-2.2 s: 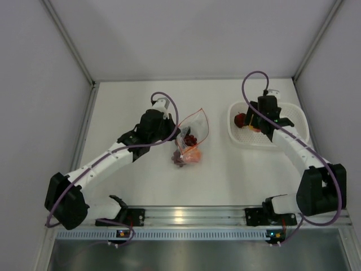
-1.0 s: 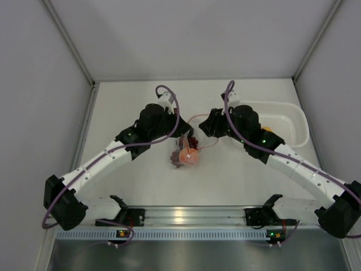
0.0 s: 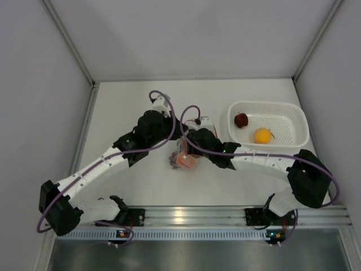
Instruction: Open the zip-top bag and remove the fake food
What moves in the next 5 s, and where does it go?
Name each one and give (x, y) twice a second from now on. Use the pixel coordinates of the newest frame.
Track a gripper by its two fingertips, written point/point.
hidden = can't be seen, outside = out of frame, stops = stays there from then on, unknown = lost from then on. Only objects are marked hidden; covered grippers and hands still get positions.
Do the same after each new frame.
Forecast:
clear zip-top bag with red seal: (192, 143) (188, 157) (186, 165) (184, 167) (182, 169) (198, 147) (202, 146) (204, 150) (205, 152) stops
fake peach: (187, 161) (182, 172) (180, 181) (179, 183) (176, 184) (200, 155) (208, 155) (211, 160) (211, 163) (213, 164) (214, 162)
bunch of red fake grapes: (180, 156) (177, 165) (173, 173) (170, 176) (167, 178) (190, 159) (194, 157) (196, 157) (196, 158) (196, 160) (197, 161)
robot's left gripper: (187, 127)/(187, 127) (193, 137)/(193, 137) (193, 145)/(193, 145) (188, 158)/(188, 158) (188, 150)/(188, 150) (187, 125)/(187, 125) (195, 133)/(195, 133) (201, 139)/(201, 139) (202, 142)/(202, 142) (203, 145)/(203, 145) (204, 145)/(204, 145)
robot's right gripper: (186, 149)/(193, 148) (180, 162)/(191, 161) (181, 169)/(191, 169) (179, 182)/(189, 181) (180, 174)/(188, 173) (203, 130)/(212, 131) (199, 143)/(210, 142) (206, 153)/(217, 151) (203, 159)/(218, 158) (202, 167)/(219, 165) (206, 163)/(223, 161)

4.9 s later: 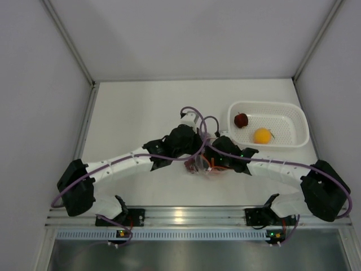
clear zip-top bag with red seal: (206, 155) (207, 154) (207, 153) (204, 149) (200, 145) (201, 144) (202, 144) (200, 145) (199, 145) (196, 145) (192, 146)
yellow-orange fake orange: (262, 135) (262, 135) (262, 135) (262, 135) (263, 136) hidden (276, 137) stops
fake peach: (214, 165) (215, 154) (219, 143) (244, 124) (242, 131) (240, 132) hidden (240, 130) stops
small maroon fake plum: hidden hidden hidden (194, 150) (191, 149) (190, 149) (190, 149) (190, 149) (187, 150) (184, 151) (180, 155)
robot's left gripper: (204, 145)/(204, 145) (203, 144)/(204, 144) (202, 143)/(202, 143) (190, 140)/(190, 140) (181, 133)/(181, 133) (188, 127)/(188, 127) (197, 127)/(197, 127) (199, 128)/(199, 128) (193, 128)/(194, 128) (191, 128)/(191, 128) (181, 128)/(182, 128)
robot's right gripper: (206, 165)/(222, 164) (204, 153)/(220, 150) (206, 141)/(223, 137) (241, 117)/(261, 119) (242, 125)/(263, 128) (229, 117)/(240, 119) (204, 129)/(212, 129) (197, 133)/(207, 134) (196, 133)/(202, 134) (184, 132)/(190, 133) (179, 137)/(185, 137)

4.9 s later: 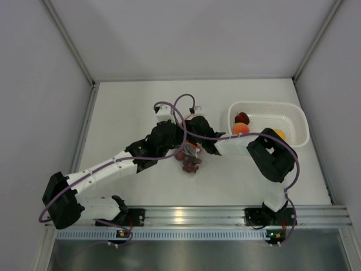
clear zip-top bag with red seal: (192, 146) (190, 149) (183, 150) (180, 149) (182, 151) (187, 152) (189, 151) (191, 150) stops
bunch of red fake grapes: (192, 160) (188, 164) (183, 165) (181, 164) (181, 166) (184, 169) (186, 166) (188, 164) stops
small blackish fake fruit: hidden hidden hidden hidden hidden hidden hidden (192, 144) (201, 132) hidden hidden
small maroon fake plum: (180, 155) (182, 156) (173, 158) (170, 159) (171, 161) (175, 161) (179, 156) (183, 154) stops
robot's left gripper: (183, 129)/(183, 129) (186, 128)/(186, 128) (181, 129)/(181, 129) (173, 130)/(173, 130) (171, 132)/(172, 132) (175, 133)/(175, 133) (184, 132)/(184, 132) (172, 131)/(172, 131) (177, 134)/(177, 134) (177, 134)/(177, 134) (180, 133)/(180, 133)
robot's right gripper: (179, 135)/(186, 135) (179, 142)/(185, 141) (165, 146)/(175, 143) (162, 146)/(173, 143) (165, 146)/(174, 144) (175, 145)/(184, 143) (186, 144)/(195, 141) (189, 145)/(198, 142) (193, 131)/(202, 128) (243, 113)/(253, 115) (248, 125)/(268, 130)

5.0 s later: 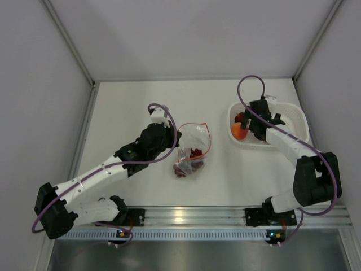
clear zip-top bag with red seal: (192, 149) (193, 149) (193, 149) (192, 150) (190, 151) (187, 151) (182, 152) (179, 153) (177, 155) (176, 157) (175, 158)
bunch of red fake grapes: (188, 163) (188, 163) (188, 163) (187, 164) (186, 165) (183, 166) (179, 168) (178, 168) (177, 170) (176, 172) (176, 173)
small maroon fake plum: (186, 154) (186, 154) (185, 154) (183, 154) (181, 154) (177, 155) (172, 157) (168, 159) (166, 160) stops
robot's left gripper: (180, 133)/(180, 133) (182, 132)/(183, 132) (185, 133)/(185, 133) (184, 132)/(184, 132) (182, 131)/(182, 131) (177, 131)/(178, 131) (175, 131)/(175, 131) (168, 133)/(168, 133) (172, 134)/(172, 134) (169, 136)/(169, 136) (165, 136)/(166, 136)
robot's right gripper: (248, 125)/(268, 130) (235, 118)/(248, 121) (201, 130)/(210, 128) (188, 140)/(196, 139) (181, 146)/(189, 145) (178, 148)/(187, 147) (171, 151)/(183, 149) (166, 151)/(174, 149) (167, 156)/(174, 152) (162, 162)/(172, 155) (160, 163)/(167, 157)

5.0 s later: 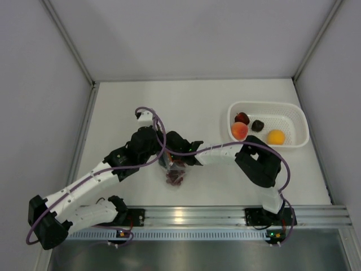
clear zip-top bag with red seal: (175, 158) (178, 157) (180, 155) (181, 156) (184, 156) (186, 157) (187, 157) (188, 156) stops
bunch of red fake grapes: (176, 173) (178, 172) (179, 172) (180, 172) (181, 171) (182, 171) stops
small maroon fake plum: (164, 161) hidden hidden hidden hidden (187, 150) (203, 133) (217, 120) (258, 136) (249, 140) hidden
robot's left gripper: (165, 136)/(166, 136) (169, 136)/(169, 136) (172, 134)/(173, 134) (175, 135)/(175, 135) (175, 136)/(175, 136) (174, 136)/(174, 136) (177, 140)/(177, 140) (178, 140)/(178, 140) (178, 137)/(178, 137) (178, 138)/(178, 138) (181, 137)/(181, 137)
robot's right gripper: (160, 163)/(167, 157) (166, 161)/(173, 155) (170, 157)/(178, 151) (174, 157)/(183, 152) (182, 151)/(191, 148) (183, 152)/(192, 148) (186, 143)/(195, 139) (242, 108)/(252, 110) (256, 118)/(276, 125) (236, 115)/(249, 119) (204, 125)/(210, 124)

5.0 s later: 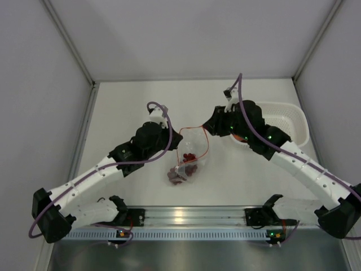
clear zip-top bag with red seal: (191, 155) (188, 156) (185, 156) (184, 159) (184, 162) (183, 157) (185, 152) (188, 151) (190, 152) (189, 153) (185, 159)
bunch of red fake grapes: (183, 169) (182, 170) (181, 171) (178, 171) (176, 172) (176, 165) (182, 158) (189, 156) (194, 156) (195, 158) (188, 167)
robot's left gripper: (181, 137)/(181, 137) (181, 136)/(181, 136) (175, 138)/(175, 137) (174, 140)/(175, 140) (178, 145)/(178, 145) (173, 143)/(174, 143) (171, 146)/(171, 146) (173, 142)/(174, 142) (175, 138)/(175, 138) (173, 135)/(173, 135) (168, 134)/(169, 134)
robot's right gripper: (204, 125)/(210, 124) (184, 145)/(188, 144) (177, 148)/(184, 148) (179, 163)/(191, 162) (178, 168)/(193, 167) (178, 161)/(193, 160) (186, 150)/(190, 149) (191, 151)/(192, 151) (192, 152)/(193, 151) (195, 149)/(195, 148) (184, 169)/(185, 168)

